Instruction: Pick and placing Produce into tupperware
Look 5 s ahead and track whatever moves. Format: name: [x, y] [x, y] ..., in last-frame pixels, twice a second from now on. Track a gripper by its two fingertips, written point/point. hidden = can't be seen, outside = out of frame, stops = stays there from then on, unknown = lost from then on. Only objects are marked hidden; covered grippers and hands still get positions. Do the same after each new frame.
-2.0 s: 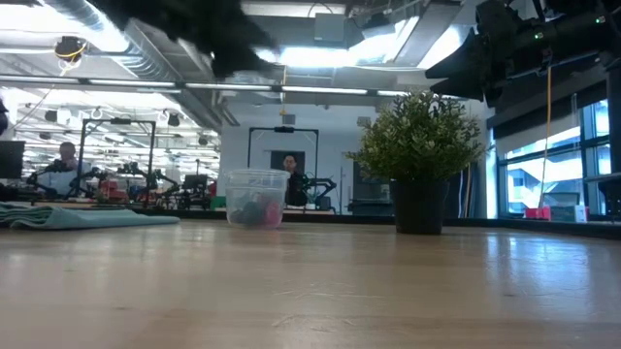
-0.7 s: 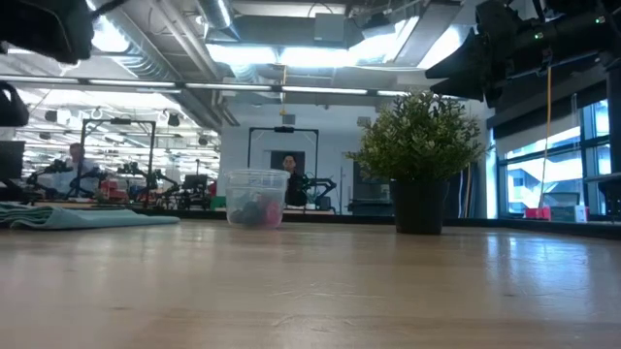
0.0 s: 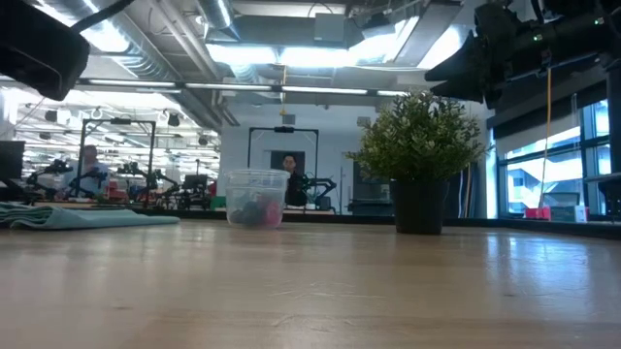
robot's left gripper: outside outside outside outside outside outside [223, 156]/[230, 151] [254, 155]/[260, 151] [254, 178]/[263, 174] [258, 126]/[263, 121] [131, 92]/[136, 87]

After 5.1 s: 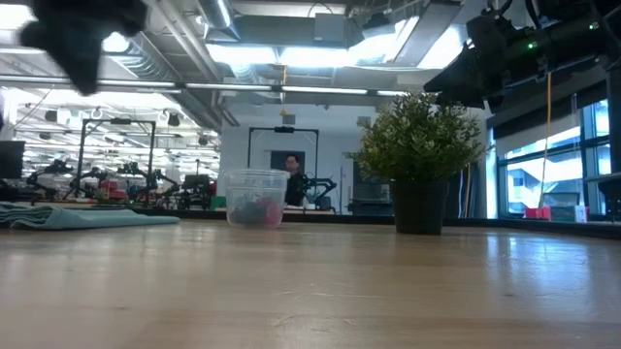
robot's left gripper: [95, 95]/[101, 92] outside outside outside outside outside outside outside outside [122, 165]/[129, 161] [257, 121]/[264, 118]

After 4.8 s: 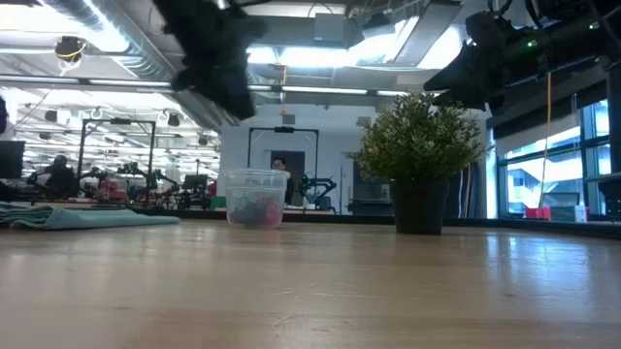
robot's left gripper: [239, 118]/[246, 115] [259, 143]/[266, 141] [259, 182]/[267, 182] [268, 131]/[278, 128] [233, 17]/[240, 10] [181, 18]/[187, 10] [154, 44]/[160, 38] [161, 86]/[167, 79] [166, 104]/[171, 98] [167, 108]/[173, 102] [170, 124]/[176, 120]
robot's right gripper: [422, 89]/[430, 104] [423, 91]/[430, 105] [423, 92]/[430, 106] [421, 75]/[427, 91] [448, 24]/[456, 37] [464, 52]/[475, 61] [478, 87]/[490, 96] [483, 94]/[495, 104] [478, 98]/[488, 108] [478, 114]/[488, 124] [481, 130]/[491, 140]

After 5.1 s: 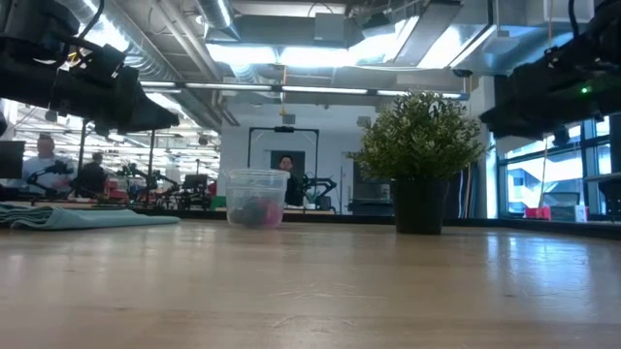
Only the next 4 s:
robot's left gripper: [170, 124]/[176, 120] [168, 110]/[174, 105] [166, 104]/[172, 98] stops

